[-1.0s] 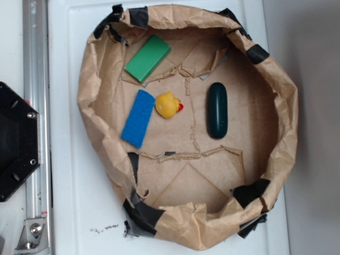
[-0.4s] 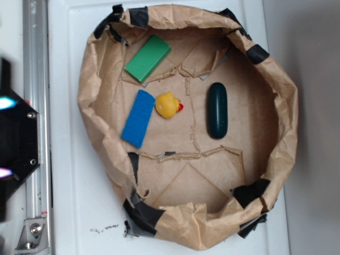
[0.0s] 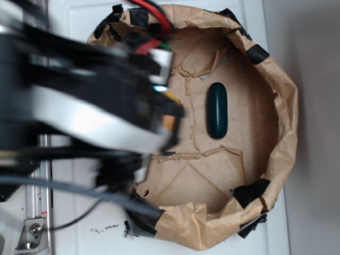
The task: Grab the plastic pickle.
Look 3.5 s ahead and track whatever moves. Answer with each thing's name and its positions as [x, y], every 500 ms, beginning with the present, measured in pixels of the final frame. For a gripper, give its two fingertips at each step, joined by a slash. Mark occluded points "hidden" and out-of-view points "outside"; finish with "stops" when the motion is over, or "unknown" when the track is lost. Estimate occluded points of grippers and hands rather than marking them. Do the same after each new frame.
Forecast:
dark green plastic pickle: [217, 110] hidden hidden hidden [196, 103] [193, 103] [194, 103] [192, 107]
yellow rubber duck: [168, 105] [168, 105] hidden hidden [165, 106] [162, 104] [160, 101] [157, 106]
robot gripper: [166, 89]/[149, 155] [201, 93]/[187, 148] [226, 91]/[214, 138] [222, 88]/[207, 130] [203, 83]/[187, 123] [187, 83]/[171, 121] [189, 89]/[177, 113] [187, 92]/[174, 116]

